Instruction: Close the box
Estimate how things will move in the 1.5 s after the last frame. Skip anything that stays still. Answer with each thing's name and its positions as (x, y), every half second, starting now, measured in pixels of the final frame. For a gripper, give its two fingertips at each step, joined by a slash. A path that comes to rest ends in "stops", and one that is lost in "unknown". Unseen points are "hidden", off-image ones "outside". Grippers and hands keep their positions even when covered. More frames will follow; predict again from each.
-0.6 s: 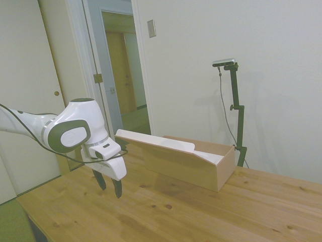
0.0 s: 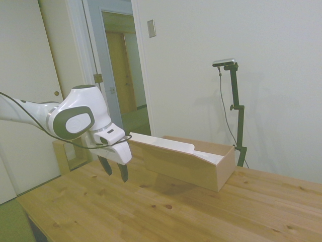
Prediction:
brown cardboard box with hinged lid: (184, 159) (184, 159) (183, 153) (187, 150)
gripper: (126, 178)/(112, 171) (149, 156)/(133, 153) (172, 140)/(156, 138) (194, 124)/(177, 124)

